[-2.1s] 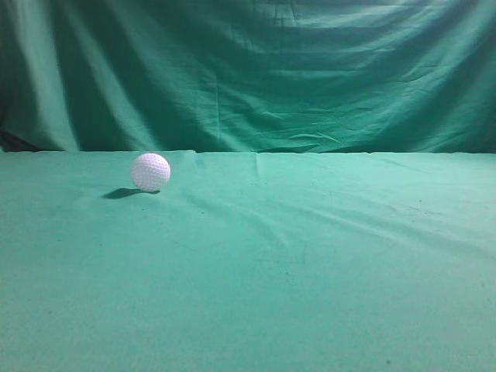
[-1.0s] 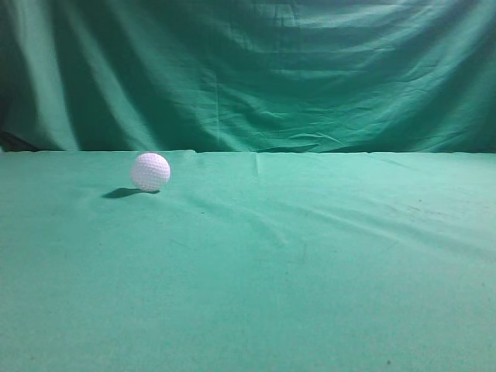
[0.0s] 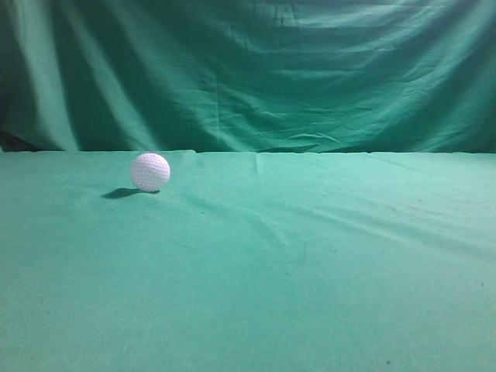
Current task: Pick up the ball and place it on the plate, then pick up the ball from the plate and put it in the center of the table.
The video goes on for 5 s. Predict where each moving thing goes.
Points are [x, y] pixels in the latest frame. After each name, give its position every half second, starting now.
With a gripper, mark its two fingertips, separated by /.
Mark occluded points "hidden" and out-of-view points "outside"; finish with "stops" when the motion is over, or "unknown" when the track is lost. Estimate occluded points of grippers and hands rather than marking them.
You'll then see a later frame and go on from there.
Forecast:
white dimpled ball: [150, 172] [150, 172] [150, 172] [150, 172] [150, 172] [150, 172] [150, 172] [148, 166] [141, 122] hidden hidden
left gripper: outside outside outside outside [122, 86]/[136, 81] [125, 119]/[157, 118] [116, 161]/[177, 166] [126, 173]/[172, 179] [127, 130]/[164, 133] outside outside

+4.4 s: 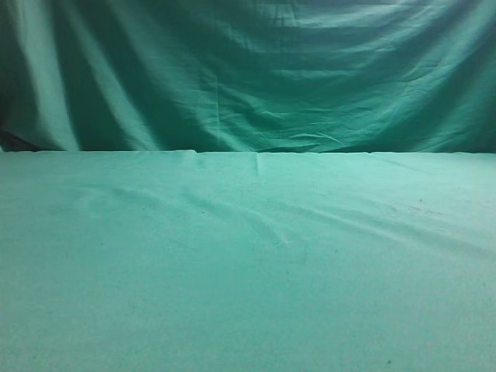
white dimpled ball: hidden hidden hidden [14, 192] [94, 201] [213, 207] [315, 207] [412, 207] [404, 208] stops

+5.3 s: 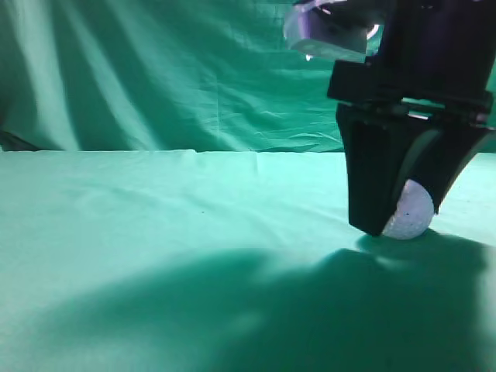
white dimpled ball: [401, 208] [310, 110] [228, 127] [200, 166] [201, 170] stops
right gripper: [367, 229]/[431, 211] [284, 123]/[331, 122] [206, 138]/[245, 139] [173, 168]/[225, 162] outside outside outside outside outside outside outside

